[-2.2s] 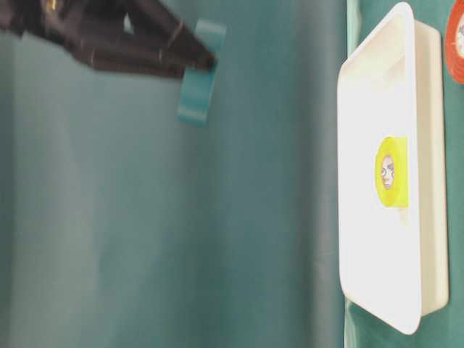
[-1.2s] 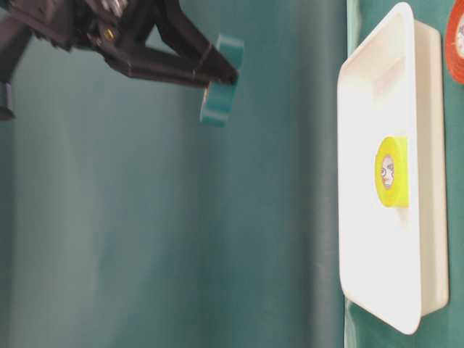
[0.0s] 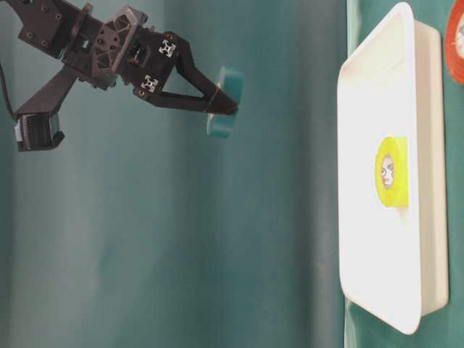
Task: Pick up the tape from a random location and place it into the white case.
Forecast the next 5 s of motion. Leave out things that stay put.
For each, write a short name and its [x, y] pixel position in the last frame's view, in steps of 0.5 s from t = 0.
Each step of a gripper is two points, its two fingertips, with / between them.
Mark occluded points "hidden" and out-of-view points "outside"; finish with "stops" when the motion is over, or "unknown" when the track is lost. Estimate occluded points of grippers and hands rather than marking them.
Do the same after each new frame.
green tape roll: [225, 102] [225, 102] [252, 101] [325, 102] [370, 102] [383, 101] [394, 99] stops
right gripper: [237, 109]/[229, 107] [237, 109]/[229, 107] [265, 107]/[257, 106] [342, 108]/[333, 107] [389, 109]/[379, 109] [399, 109]/[389, 108] [407, 108]/[396, 108] [344, 103]/[334, 104] [278, 95]/[271, 98] [258, 93]/[248, 96] [265, 97]/[245, 103]

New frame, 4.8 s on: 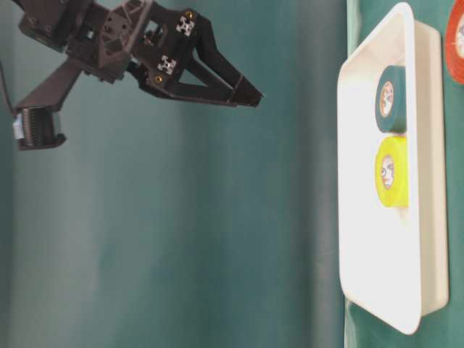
right gripper: [262, 97]/[246, 100] [269, 96]/[242, 108] [224, 47]/[204, 54] [190, 14]/[174, 9] outside outside outside outside outside outside outside

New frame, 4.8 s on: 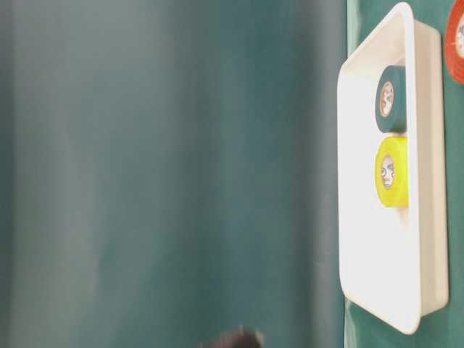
left gripper: [261, 347]/[252, 335] [245, 161]/[231, 121] [289, 48]/[263, 39] [398, 35]/[338, 32] [445, 47]/[368, 40] [451, 41]/[373, 35] [458, 38]/[379, 32] [463, 51]/[441, 42] outside outside outside

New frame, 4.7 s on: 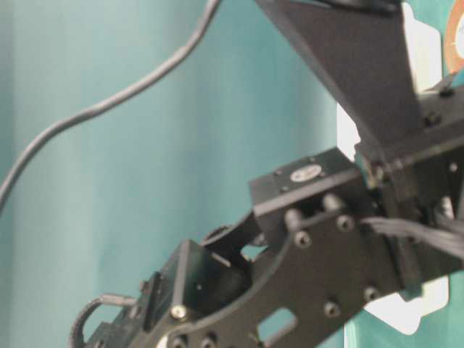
white tape roll: hidden hidden hidden hidden [448, 138] [309, 150] [127, 168] [126, 174] [124, 216] [122, 304] [166, 345]
left gripper: outside outside outside outside [452, 120]/[420, 98] [327, 139]/[295, 112] [163, 164]/[130, 132] [161, 170]/[129, 137] [157, 210]/[126, 176] [150, 294]/[121, 258] outside

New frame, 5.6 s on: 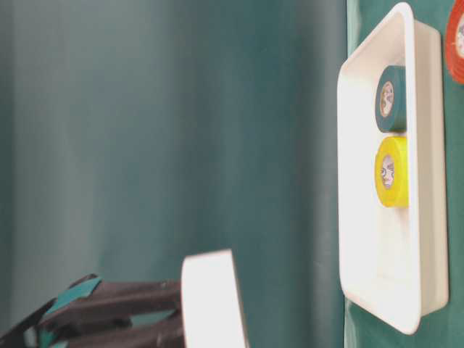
white tape roll: [215, 318] [230, 284] [234, 264] [237, 254] [246, 250] [264, 246] [320, 245] [376, 244] [385, 245] [398, 246] [399, 246]
left gripper: [223, 320]/[212, 297] [235, 281]/[226, 272] [238, 265]/[231, 262] [241, 254]/[234, 252] [250, 250]/[243, 249] [268, 247]/[261, 246] [325, 245]/[318, 244] [381, 244]/[374, 243] [382, 244]/[376, 243] [379, 245]/[374, 243] [358, 247]/[352, 244]

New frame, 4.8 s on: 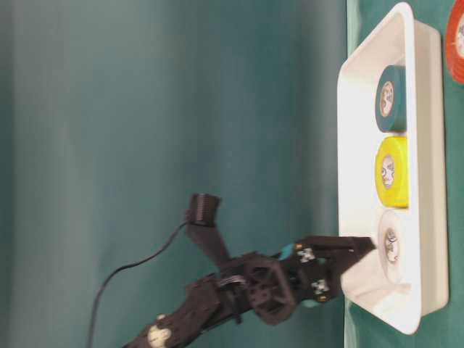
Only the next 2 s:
left gripper: [375, 244]/[370, 242] [331, 252]/[325, 248] [298, 257]/[290, 251] [306, 253]/[289, 242] [312, 249]/[288, 235]

